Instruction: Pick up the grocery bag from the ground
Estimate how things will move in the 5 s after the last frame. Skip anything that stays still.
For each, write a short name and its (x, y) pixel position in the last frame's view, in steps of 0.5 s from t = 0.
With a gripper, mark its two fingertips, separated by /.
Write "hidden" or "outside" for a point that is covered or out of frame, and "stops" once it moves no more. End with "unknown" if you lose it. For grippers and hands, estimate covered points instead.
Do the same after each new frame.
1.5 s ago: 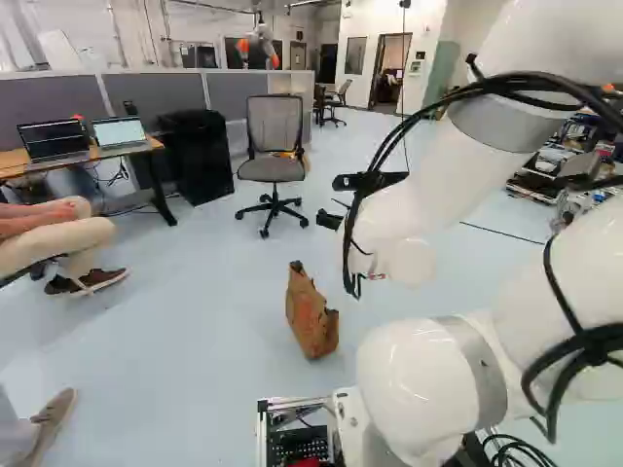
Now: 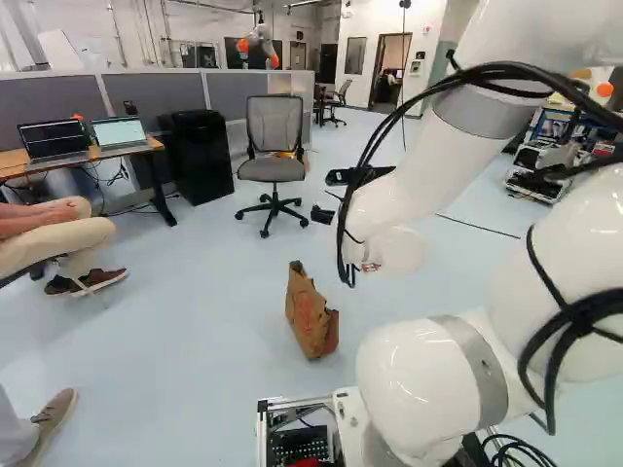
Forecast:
robot's right gripper: (312, 204)/(353, 202) (300, 193)/(338, 191) (296, 190)/(331, 188) (292, 208)/(324, 206) (294, 237)/(325, 234) (295, 257)/(325, 255) (294, 268)/(324, 265) (294, 278)/(322, 275) (293, 288)/(321, 285) (293, 296)/(320, 293) (302, 297)/(311, 297)

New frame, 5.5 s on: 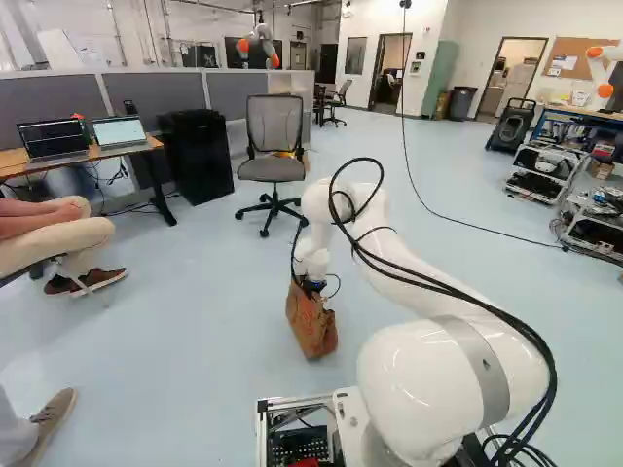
brown paper grocery bag: (311, 313) (311, 313) (311, 307) (311, 297) (311, 286) (311, 274) (312, 261) (313, 247) (314, 236) (314, 231) (317, 226)
robot's right gripper: (306, 297)/(307, 297) (306, 297)/(307, 297) (306, 289)/(307, 289) (307, 279)/(308, 279) (308, 268)/(308, 268) (308, 256)/(309, 256) (309, 244)/(310, 243) (310, 230)/(311, 230) (311, 215)/(311, 215) stops

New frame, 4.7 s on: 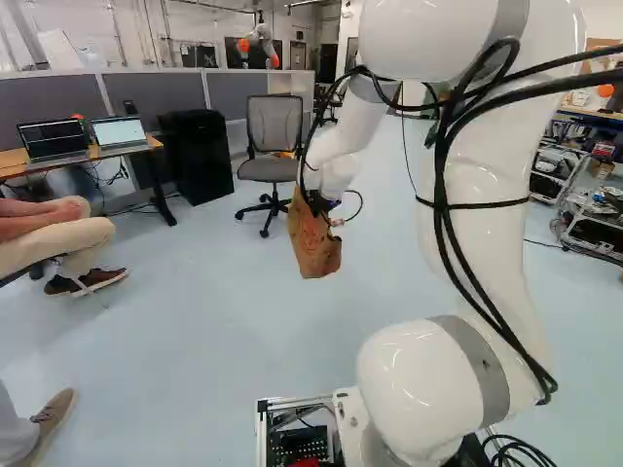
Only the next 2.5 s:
brown paper grocery bag: (314, 230) (318, 224) (321, 218) (325, 214) (331, 213) (337, 212)
robot's right gripper: (311, 213)/(312, 213) (314, 211)/(315, 211) (319, 207)/(319, 207) (326, 205)/(327, 205) (332, 204)/(333, 204) (336, 205)/(337, 205)

